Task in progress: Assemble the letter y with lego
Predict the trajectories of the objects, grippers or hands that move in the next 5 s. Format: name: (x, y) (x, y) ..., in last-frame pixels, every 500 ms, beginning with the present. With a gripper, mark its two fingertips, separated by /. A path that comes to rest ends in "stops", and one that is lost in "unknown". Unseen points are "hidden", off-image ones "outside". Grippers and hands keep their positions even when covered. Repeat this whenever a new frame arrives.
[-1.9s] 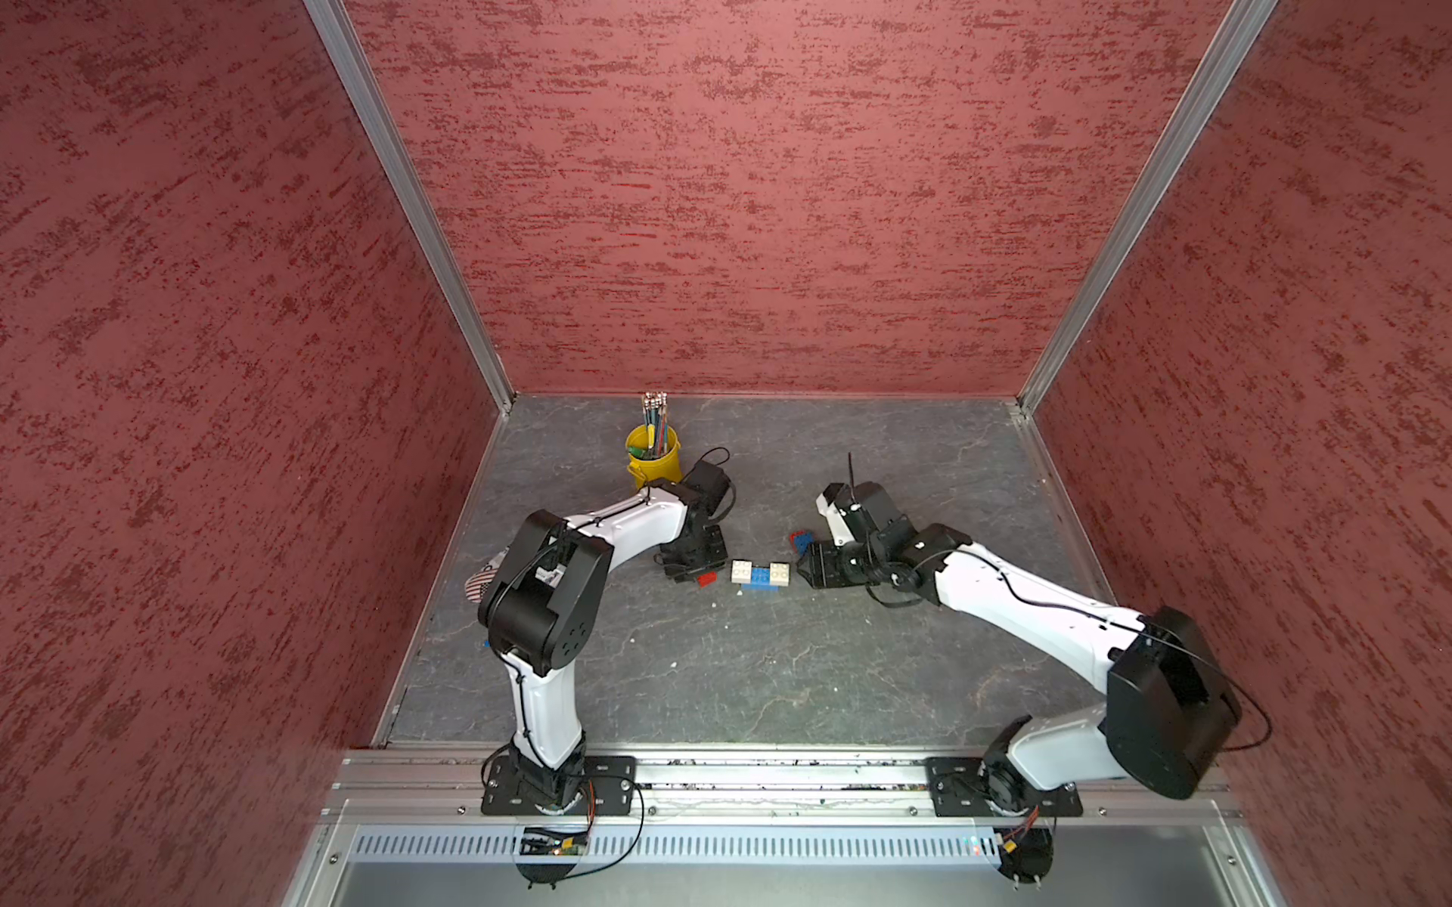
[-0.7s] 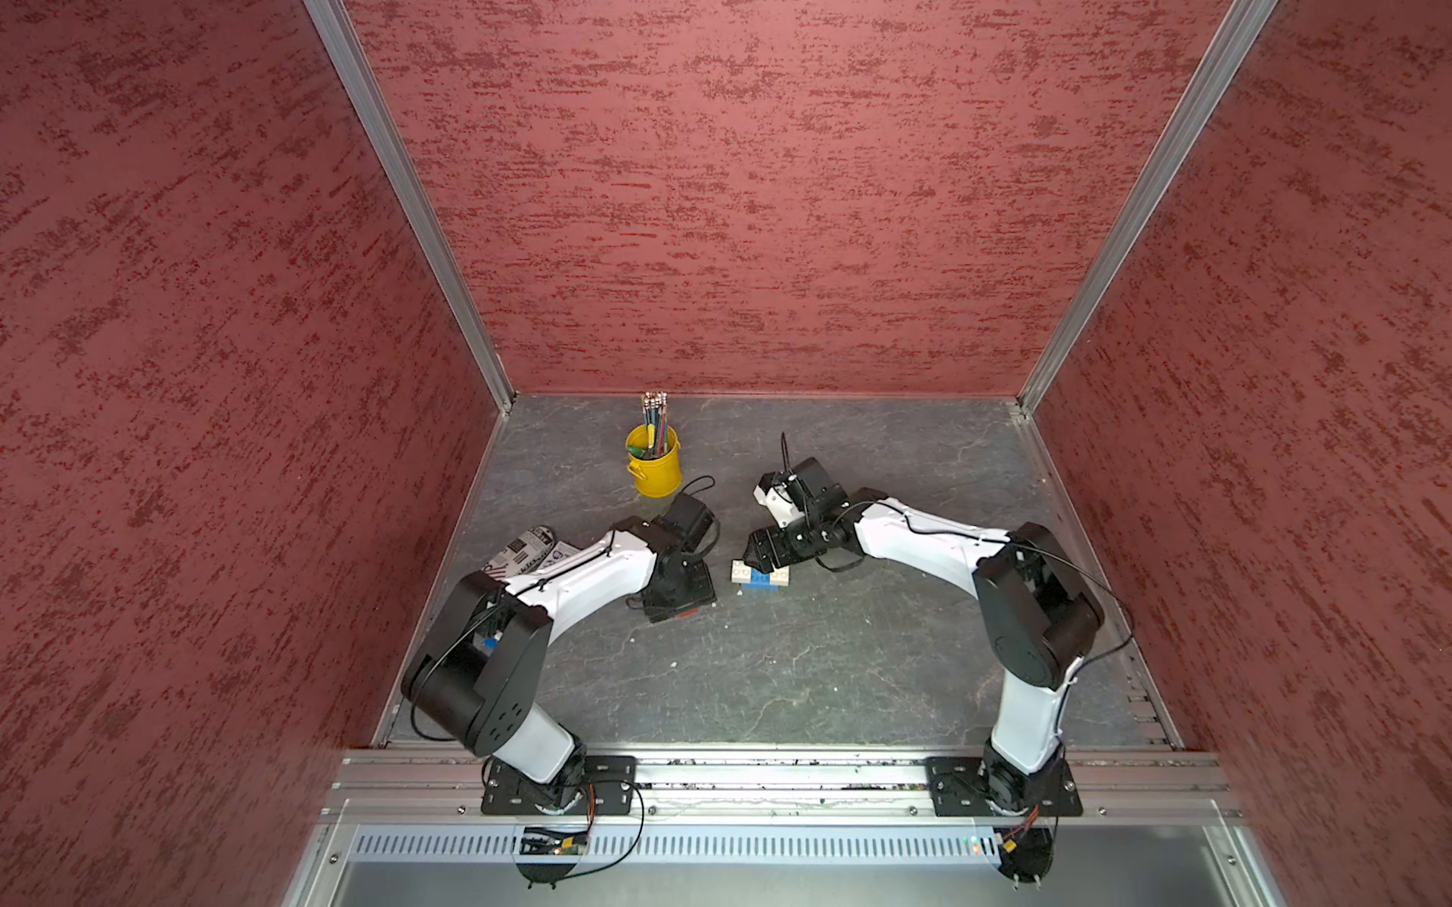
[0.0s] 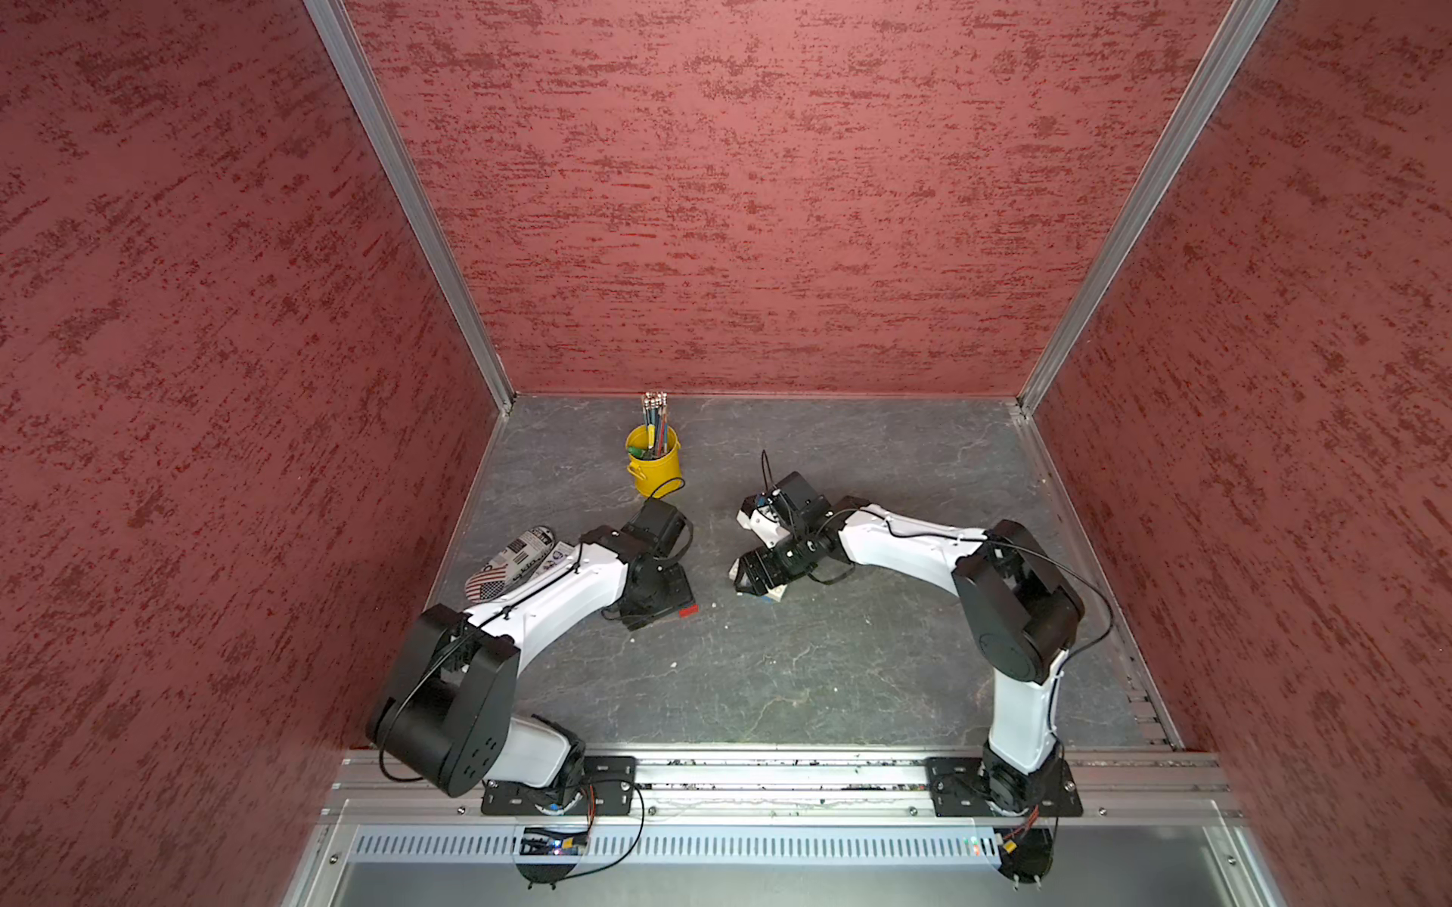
white and light blue lego bar: (762, 583) (762, 583) (761, 583) (760, 583) (760, 583) (760, 583) (755, 577) (721, 569) (695, 576) stops
robot's left gripper: (651, 616)/(684, 602) (642, 626)/(675, 611) (641, 628)/(673, 613) (642, 632)/(671, 619) (645, 633)/(673, 620) (653, 632)/(681, 622) (663, 626)/(690, 616) (631, 628)/(657, 612) (626, 642)/(651, 623) stops
robot's right gripper: (736, 588)/(766, 574) (741, 584)/(763, 569) (745, 591)/(768, 574) (750, 591)/(764, 580) (750, 592)/(765, 581) (749, 589)/(762, 579) (747, 585)/(760, 576) (708, 566)/(722, 557) (694, 592)/(707, 581) stops

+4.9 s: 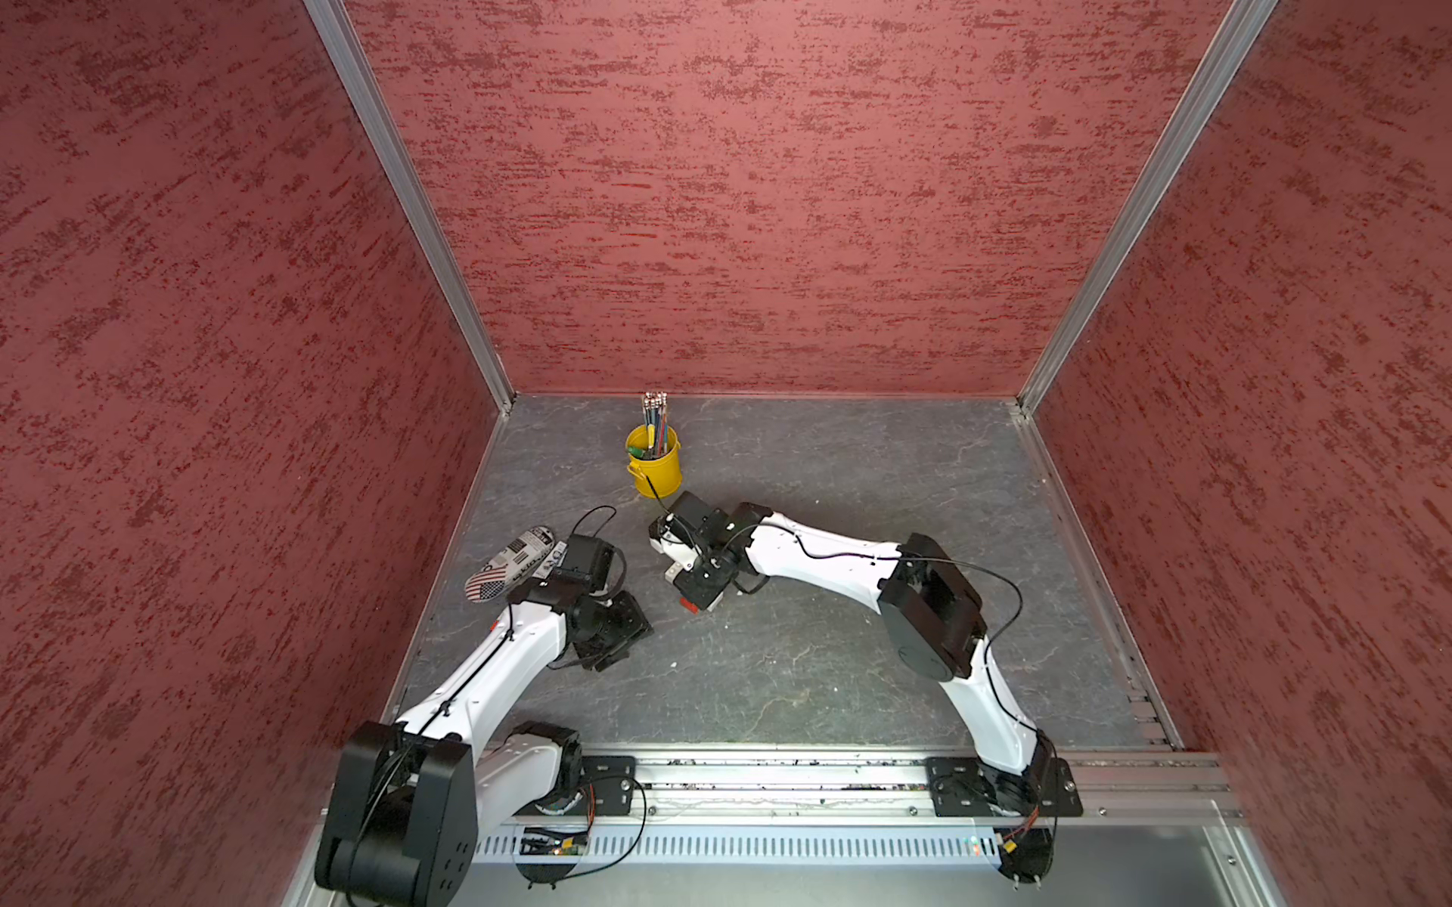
white and light blue lego bar: (694, 585) (692, 592) (692, 594) (692, 594) (741, 585) (813, 593) (843, 596) stops
robot's left gripper: (626, 651)/(651, 632) (626, 651)/(651, 631) (626, 651)/(650, 631) (626, 652)/(651, 632) (647, 628)/(673, 612) (682, 602)/(709, 590) stops
robot's right gripper: (689, 596)/(700, 583) (688, 600)/(698, 586) (688, 602)/(698, 587) (687, 601)/(698, 587) (722, 584)/(735, 572) (811, 599)/(827, 592) (833, 596)/(850, 592) (826, 597)/(853, 592) (816, 565)/(849, 559) (793, 542)/(828, 533) (793, 549)/(814, 543)

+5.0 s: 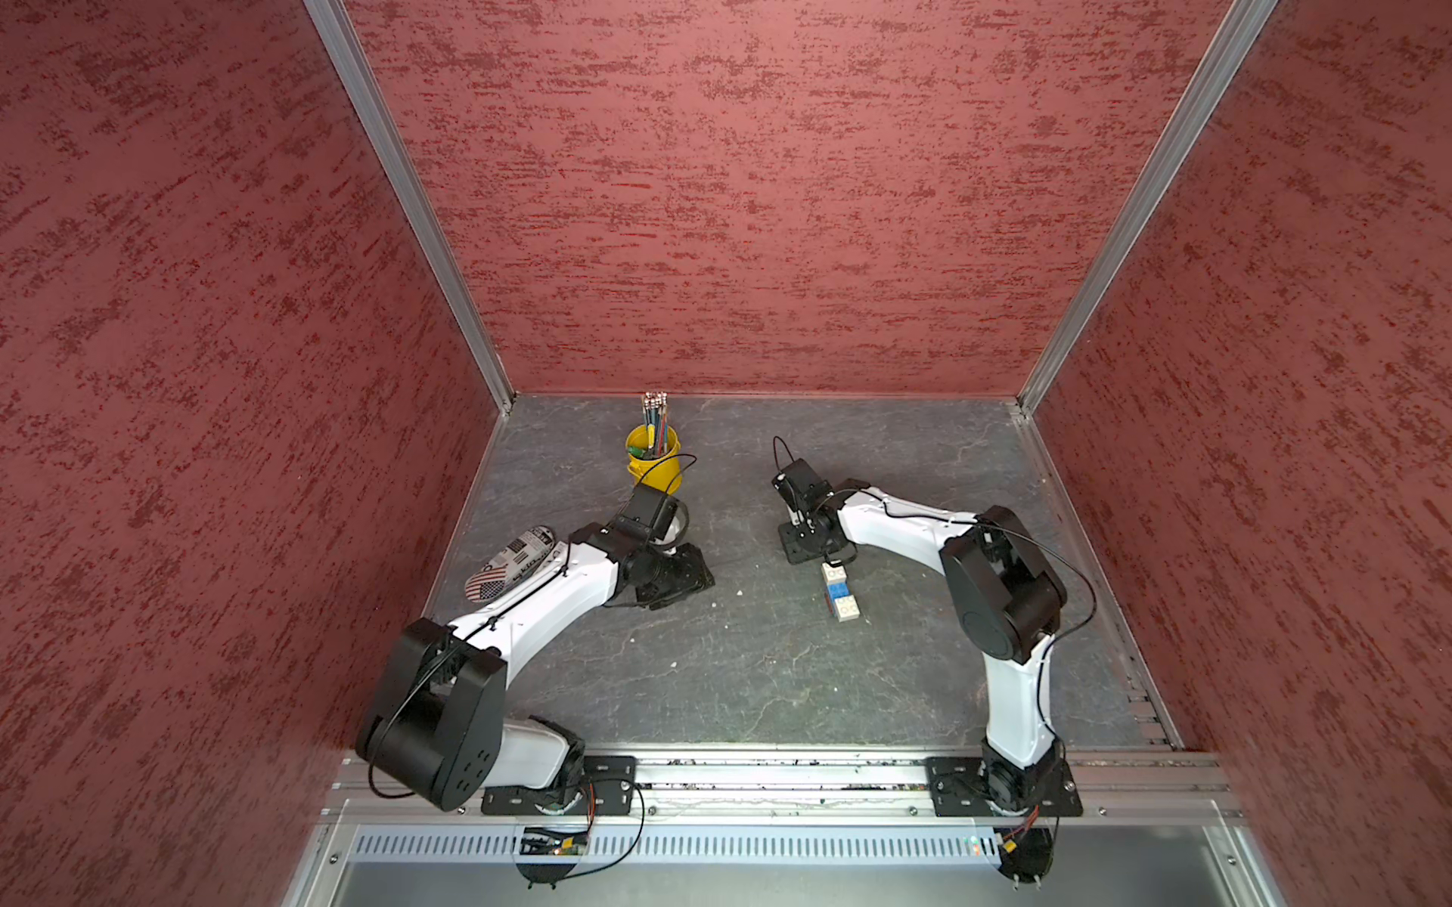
robot's left gripper: (685, 593)/(712, 582) (672, 604)/(699, 592) (658, 607)/(685, 593) (656, 611)/(683, 596) (656, 612)/(682, 598) (667, 607)/(694, 591) (690, 604)/(712, 589) stops
robot's right gripper: (793, 549)/(814, 543) (766, 554)/(780, 546) (719, 589)/(731, 577) (713, 605)/(724, 589) (715, 607)/(728, 588) (718, 591)/(737, 568) (774, 547)/(802, 536) (779, 548)/(805, 539) (780, 548)/(805, 540) (782, 548)/(807, 540) (796, 551)/(823, 545)

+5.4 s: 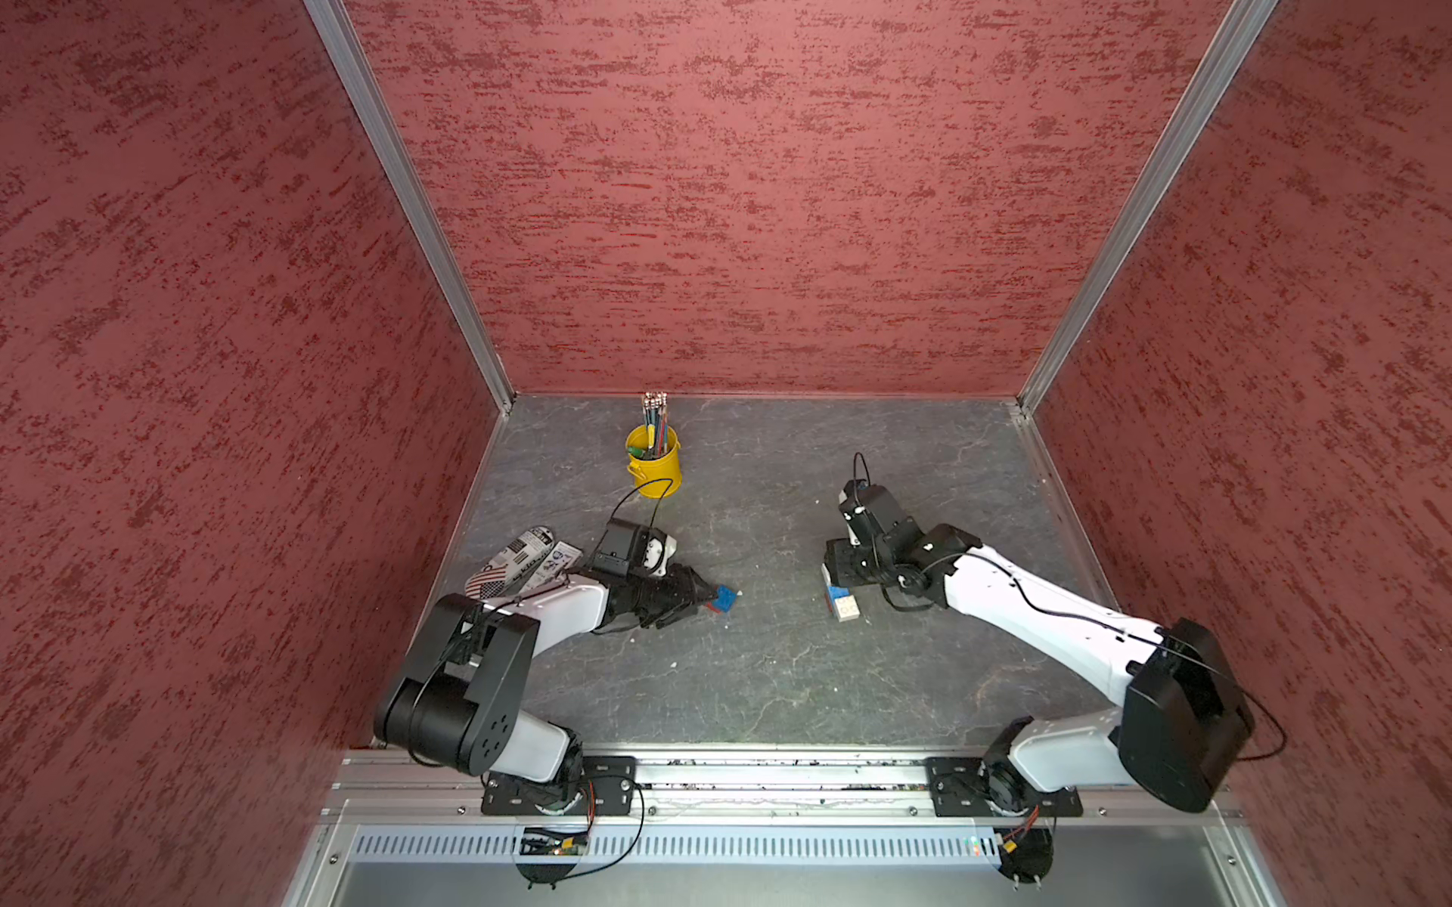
white and light blue lego bar: (839, 594) (839, 594) (837, 587) (788, 570) (753, 578) (738, 589) stops
small red lego brick: hidden hidden hidden (776, 580) (748, 591) (734, 598) (730, 599) (728, 599) (728, 599) (728, 599) hidden
robot's right gripper: (826, 561)/(858, 557) (830, 600)/(859, 595) (829, 596)/(846, 592) (780, 583)/(794, 574) (748, 590)/(759, 576) (737, 600)/(746, 585) stops

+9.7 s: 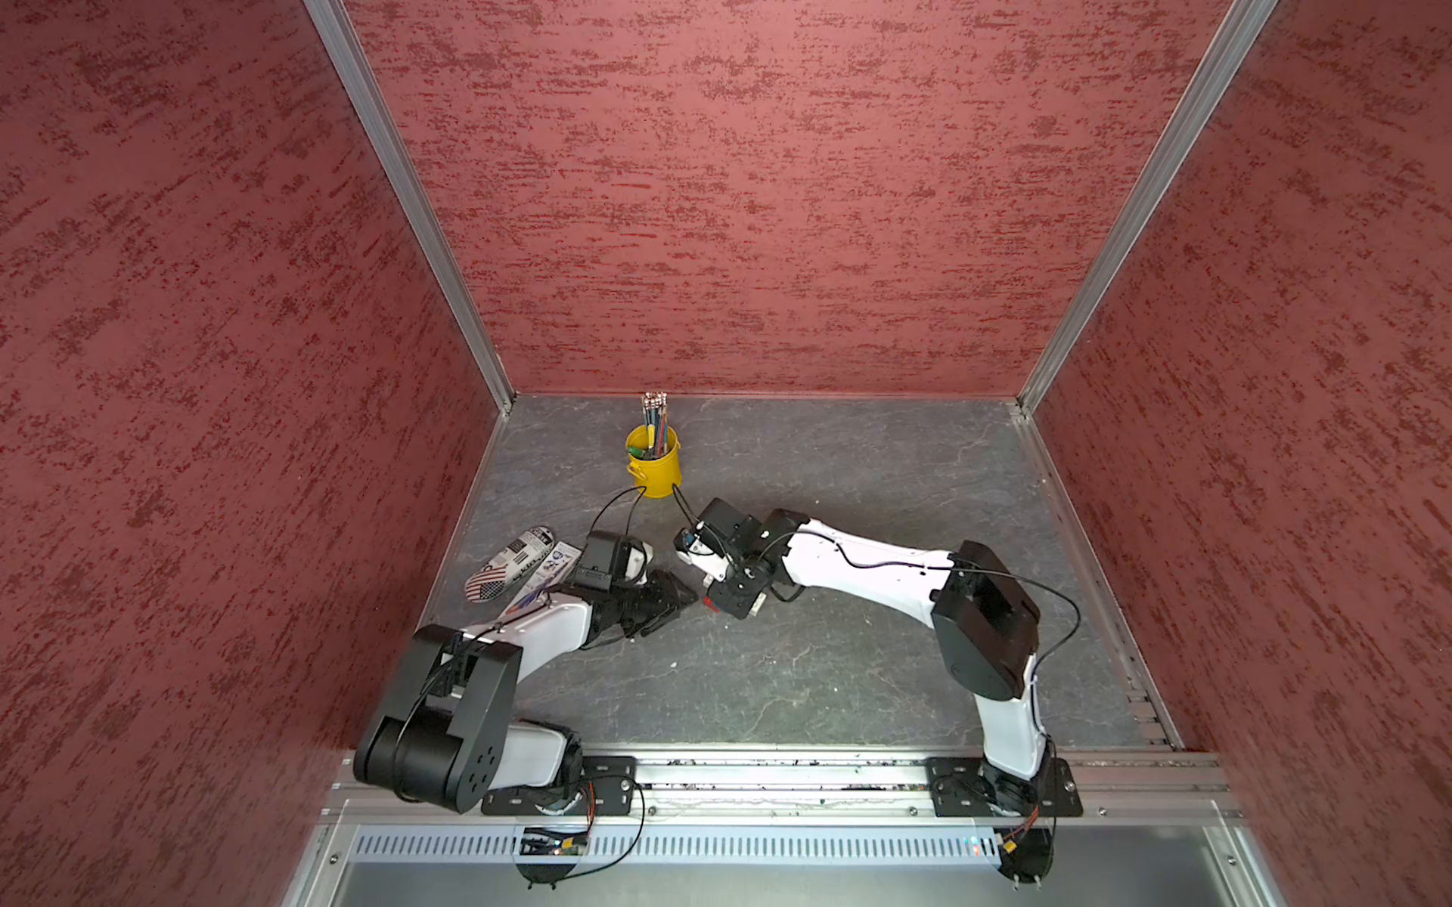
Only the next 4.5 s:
white and light blue lego bar: (735, 596) (737, 592) (758, 577) (771, 582) (772, 590) stops
robot's right gripper: (723, 602)/(733, 586) (724, 598)/(735, 583) (743, 579)/(755, 568) (752, 586)/(761, 581) (751, 593)/(760, 588) (754, 597)/(766, 592) (764, 585)/(781, 580) (785, 580)/(806, 576) (779, 647)/(803, 640) (781, 621)/(805, 615)

